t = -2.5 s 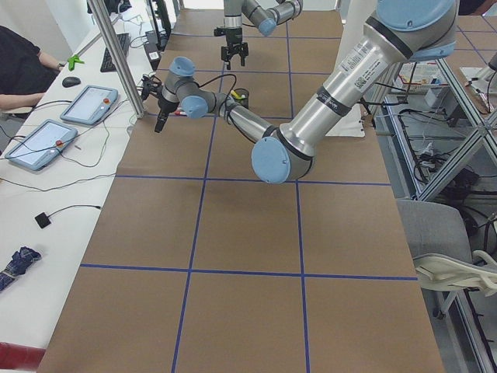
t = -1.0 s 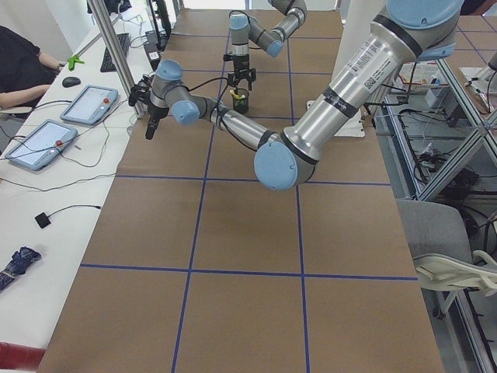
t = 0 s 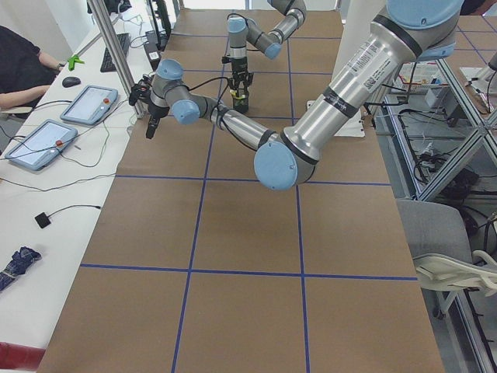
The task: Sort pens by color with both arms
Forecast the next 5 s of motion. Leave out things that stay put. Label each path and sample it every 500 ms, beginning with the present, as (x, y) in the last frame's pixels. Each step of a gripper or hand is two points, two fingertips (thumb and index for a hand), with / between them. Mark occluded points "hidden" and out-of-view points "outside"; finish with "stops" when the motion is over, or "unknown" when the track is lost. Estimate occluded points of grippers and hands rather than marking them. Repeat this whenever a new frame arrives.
green highlighter pen: (241, 100) (239, 101) (238, 101) (237, 102) (236, 102) (234, 101) (230, 95) (216, 90) (199, 86) hidden hidden
robot's right gripper: (237, 97)/(245, 95) (236, 99)/(244, 97) (237, 100)/(243, 98) (238, 99)/(241, 99) (237, 99)/(240, 98) (236, 96)/(239, 95) (225, 84)/(229, 84) (217, 73)/(220, 73) (203, 75)/(205, 75) (197, 93)/(198, 92) (195, 105)/(196, 104)

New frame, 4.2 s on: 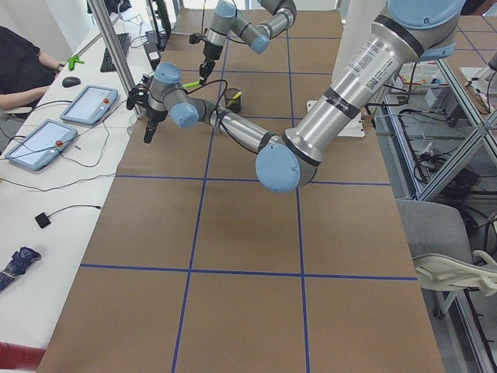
green highlighter pen: (191, 85) hidden hidden hidden hidden hidden hidden hidden (185, 120) stops
robot's left gripper: (147, 142)/(152, 126) (147, 145)/(153, 129) (148, 147)/(153, 131) (148, 148)/(154, 132) (148, 150)/(154, 134) (148, 149)/(154, 133) (148, 141)/(154, 125) (167, 123)/(170, 106) (204, 93)/(205, 79) (222, 81)/(226, 70) (228, 90)/(232, 81)
robot's right gripper: (201, 84)/(202, 83) (195, 99)/(196, 97) (195, 110)/(196, 108) (195, 114)/(195, 112) (192, 115)/(193, 113) (191, 116)/(192, 110) (183, 107)/(185, 97) (174, 81)/(176, 71) (176, 52)/(177, 44) (185, 37)/(185, 30) (188, 36)/(189, 29)

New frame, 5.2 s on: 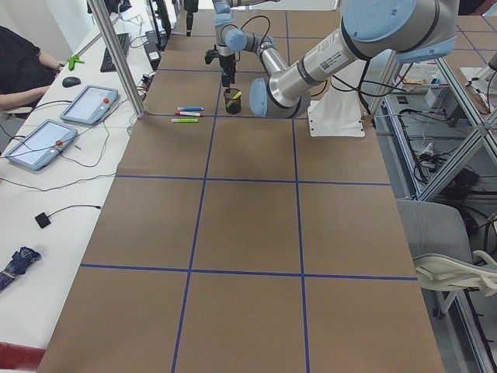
yellow highlighter pen: (234, 99) (234, 99) (234, 99) (234, 99) (234, 99) (232, 101) (231, 102) (232, 100) (232, 98) (232, 92) (228, 88)
robot's left gripper: (228, 93)/(233, 85) (229, 100)/(233, 92) (234, 97)/(238, 89) (236, 97)/(239, 90) (236, 98)/(239, 92) (236, 99)/(238, 95) (237, 98)/(238, 96) (238, 98)/(238, 96) (240, 91)/(241, 90) (239, 86)/(240, 84) (242, 78)/(242, 76)

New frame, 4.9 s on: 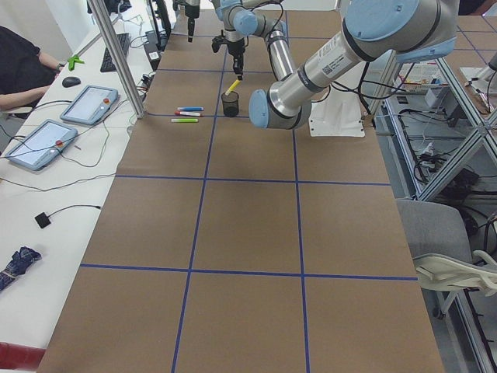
yellow highlighter pen: (232, 87) (212, 94) (191, 101) (176, 113) (173, 121) (176, 123) (179, 125) (180, 126) hidden hidden hidden
human hand on the left: outside outside outside outside outside outside outside outside outside (53, 75)/(59, 75) (61, 61)/(68, 60)
robot's left gripper: (241, 80)/(241, 78) (235, 75)/(236, 73) (204, 97)/(205, 95) (182, 117)/(182, 115) (185, 121)/(185, 119) (186, 120)/(186, 118) (185, 122)/(188, 110) (167, 128)/(172, 116) (146, 146)/(152, 131) (145, 163)/(150, 146) (157, 177)/(161, 158)
robot's right gripper: (190, 42)/(190, 35) (190, 42)/(190, 35) (190, 41)/(190, 35) (189, 41)/(189, 34) (189, 41)/(189, 34) (189, 41)/(189, 34) (189, 41)/(189, 34) (192, 38)/(194, 31) (192, 29)/(193, 21) (192, 24)/(192, 16) (198, 15)/(198, 7)

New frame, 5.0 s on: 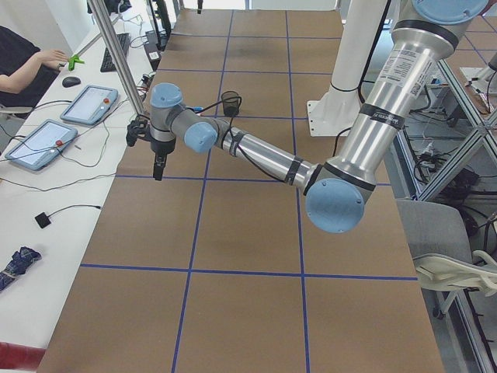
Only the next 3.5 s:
robot's left gripper: (158, 179)/(163, 159) (171, 208)/(179, 187) (194, 238)/(198, 214) (206, 264)/(211, 236) (209, 285)/(214, 256) (206, 284)/(211, 256) (205, 280)/(209, 251) (205, 277)/(209, 248)
robot's right gripper: (199, 14)/(199, 6) (215, 1)/outside (227, 1)/outside (235, 4)/outside (236, 5)/outside (239, 5)/outside stops

